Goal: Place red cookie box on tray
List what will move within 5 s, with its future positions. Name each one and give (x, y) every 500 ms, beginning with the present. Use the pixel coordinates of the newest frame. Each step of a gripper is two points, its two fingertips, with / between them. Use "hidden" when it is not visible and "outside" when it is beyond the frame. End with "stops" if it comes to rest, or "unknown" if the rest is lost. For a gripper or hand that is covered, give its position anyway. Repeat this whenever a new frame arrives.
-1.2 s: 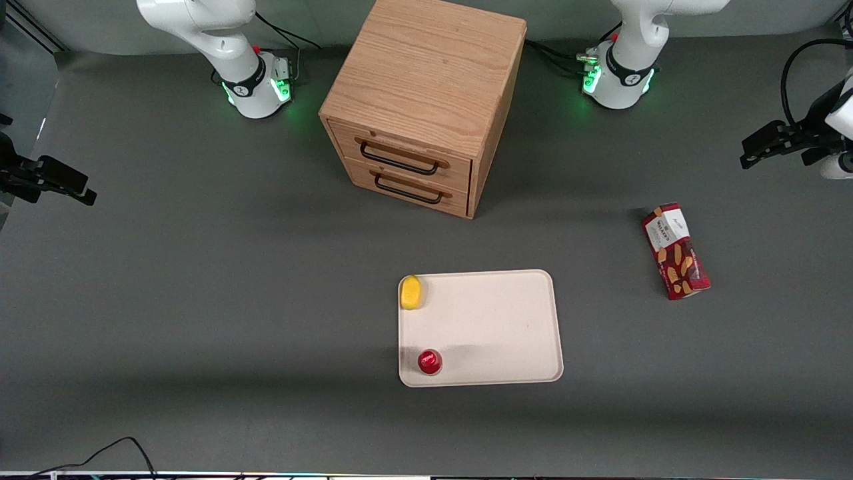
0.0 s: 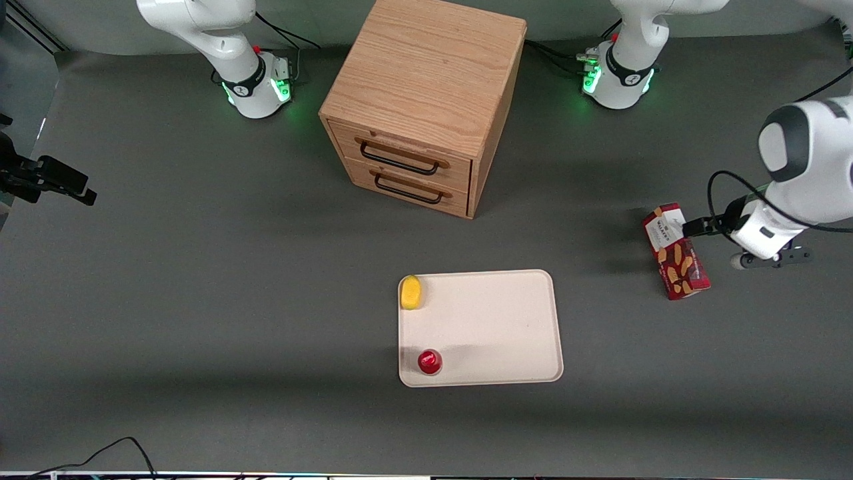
red cookie box: (677, 251) (677, 251) (674, 250) (671, 238) (686, 207) (613, 238) (536, 288) (524, 311) stops
gripper: (685, 235)/(725, 230) (666, 250)/(702, 245) (669, 254)/(680, 253) (669, 242)/(671, 241) (720, 197)/(723, 197) (595, 243)/(597, 242) (534, 302)/(535, 300) (530, 313)/(532, 312) (528, 314)/(530, 312) (528, 316)/(530, 315) (518, 320)/(540, 308)

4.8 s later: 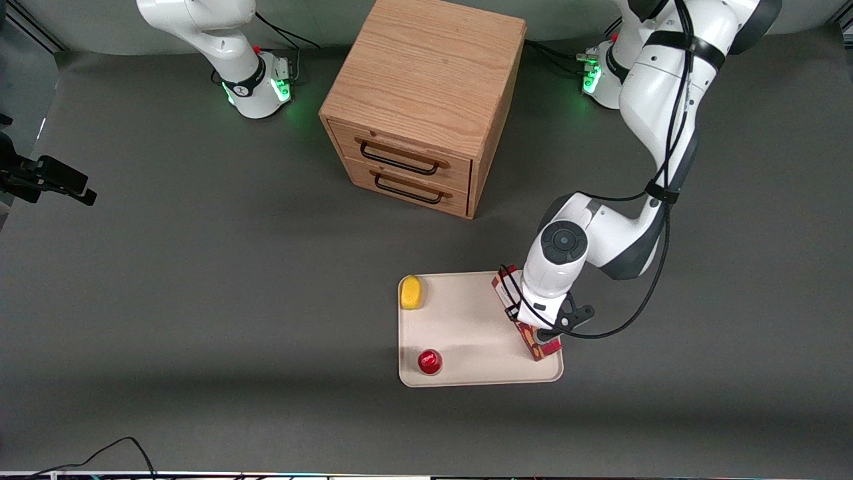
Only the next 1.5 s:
gripper: (523, 318)/(533, 313) (514, 308)/(549, 289) (602, 243)/(652, 233) (720, 194)/(774, 193)

